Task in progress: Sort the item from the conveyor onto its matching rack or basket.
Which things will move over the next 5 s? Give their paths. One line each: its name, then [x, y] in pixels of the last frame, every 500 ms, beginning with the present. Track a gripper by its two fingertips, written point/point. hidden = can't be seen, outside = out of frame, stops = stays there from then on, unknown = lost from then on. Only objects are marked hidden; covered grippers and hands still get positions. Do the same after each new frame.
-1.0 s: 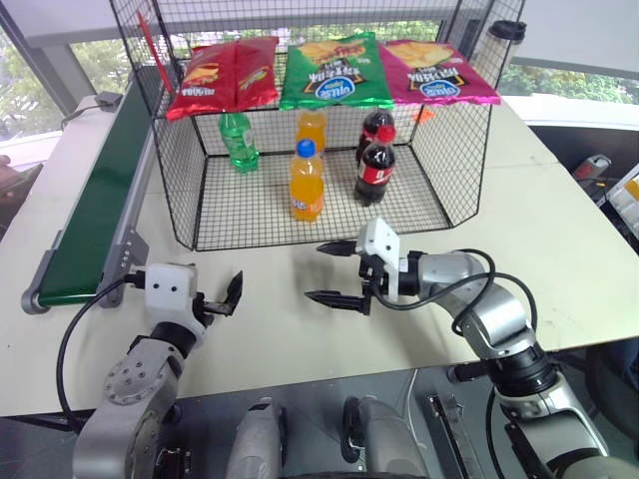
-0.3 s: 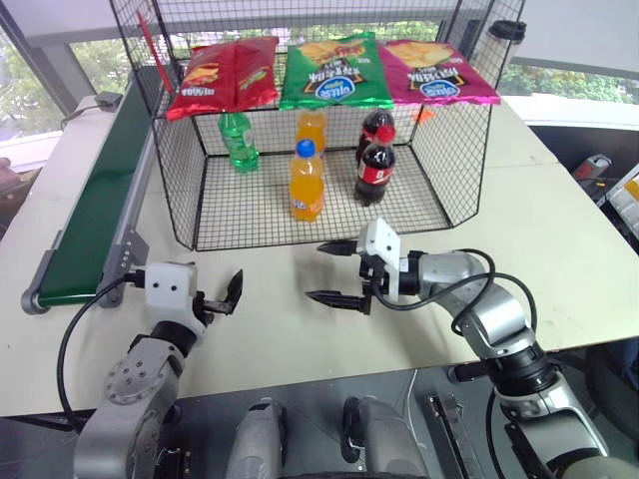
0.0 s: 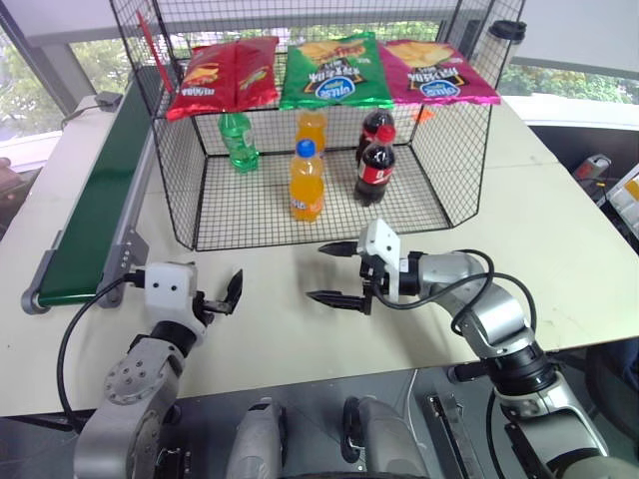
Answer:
green soda bottle with yellow cap: hidden hidden [135, 57] [121, 72] [108, 95] [96, 124] [81, 160] [53, 213] [45, 237] [84, 182] [154, 180]
left gripper: [183, 266]/[242, 268] [182, 264]/[241, 266] [163, 256]/[225, 255] [126, 242]/[190, 238] [79, 237]/[145, 228] [41, 253]/[108, 246] [28, 244]/[96, 237] [18, 220]/[82, 211] [30, 232]/[75, 223] [75, 184]/[132, 176] [143, 181]/[192, 177]
right gripper: [318, 249]/[306, 293] [313, 253]/[305, 300] [304, 237]/[296, 292] [308, 242]/[303, 297] [305, 247]/[300, 301] [304, 247]/[299, 302] [304, 247]/[299, 302] [303, 247]/[299, 302] [304, 246]/[299, 301] [308, 245]/[302, 297] [320, 241]/[310, 287]

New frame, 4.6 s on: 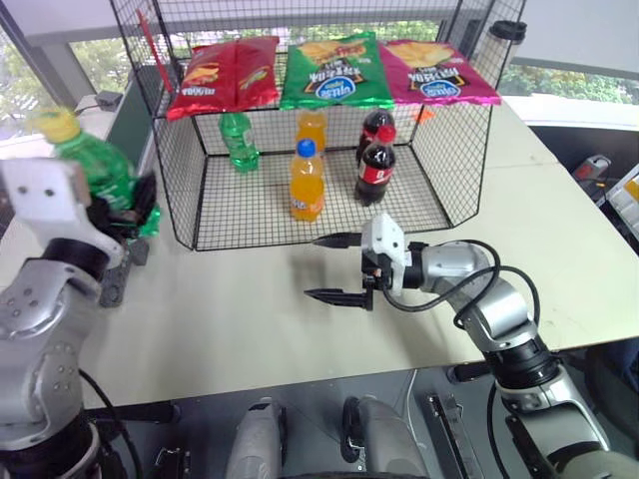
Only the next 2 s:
green soda bottle with yellow cap: [103, 176] [167, 181] [231, 187] [236, 192] [240, 194]
left gripper: [95, 178]/[151, 172] [155, 182]/[203, 178] [215, 187]/[255, 185] [214, 180]/[257, 177] [209, 167]/[257, 164]
right gripper: [312, 242]/[304, 291] [322, 240]/[311, 285] [332, 238]/[318, 279] stops

